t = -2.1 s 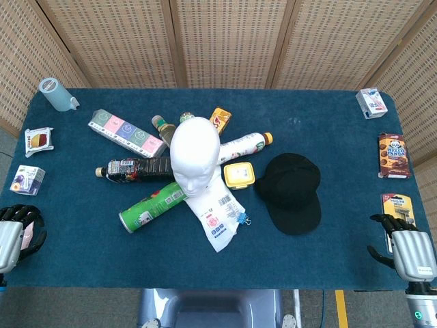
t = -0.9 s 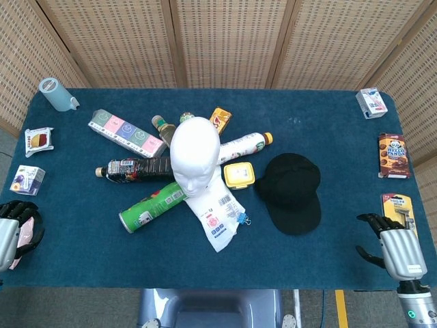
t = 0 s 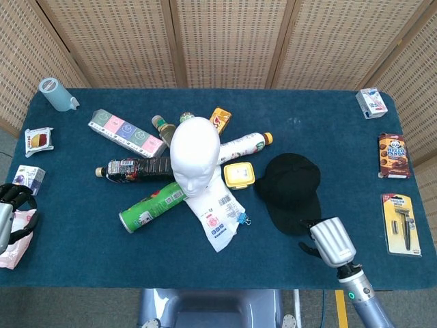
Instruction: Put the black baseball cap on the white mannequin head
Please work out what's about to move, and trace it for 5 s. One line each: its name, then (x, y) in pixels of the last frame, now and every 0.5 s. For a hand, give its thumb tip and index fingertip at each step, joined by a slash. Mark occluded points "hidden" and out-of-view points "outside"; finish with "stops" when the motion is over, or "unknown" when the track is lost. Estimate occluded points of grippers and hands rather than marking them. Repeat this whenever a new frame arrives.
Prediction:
black baseball cap: (290, 193) (290, 193) (290, 193) (290, 192) (290, 188) (285, 173) (281, 161) (281, 157) (281, 157) (280, 155) (278, 149)
right robot hand: (300, 244)/(301, 223) (295, 238)/(293, 219) (294, 233)/(292, 217) (294, 230)/(293, 215) (296, 225)/(295, 209) (297, 206)/(296, 189) (297, 189)/(295, 172) (292, 181)/(292, 166) (289, 180)/(288, 166) (290, 178)/(289, 165) (296, 173)/(294, 159)

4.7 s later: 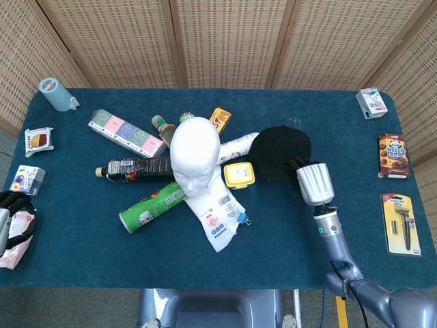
black baseball cap: (280, 153) (277, 147) (272, 133) (260, 115) (234, 107) (214, 98) (204, 108) (204, 124) (203, 139) (196, 149) (194, 155)
left robot hand: (36, 219)/(33, 214) (40, 219)/(38, 215) (44, 222)/(42, 217) (48, 223)/(46, 217) (44, 225)/(42, 219) (35, 228)/(33, 221) (31, 230)/(28, 223) (33, 229)/(31, 224) (36, 229)/(34, 225) stops
right robot hand: (292, 176)/(291, 163) (299, 171)/(296, 157) (296, 159)/(298, 148) (285, 146)/(287, 133) (258, 138)/(257, 124) (233, 130)/(228, 115) (216, 139)/(211, 125) (210, 160)/(206, 146) (204, 179)/(200, 165) (194, 187)/(190, 174) (193, 193)/(189, 181)

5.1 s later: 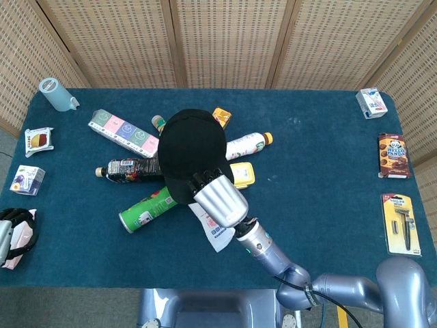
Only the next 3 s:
right robot hand: (193, 194)/(188, 182) (193, 196)/(187, 184) (197, 195)/(183, 178) (237, 194)/(221, 169) (296, 200)/(287, 180) (348, 212)/(346, 202) (373, 220)/(371, 215)

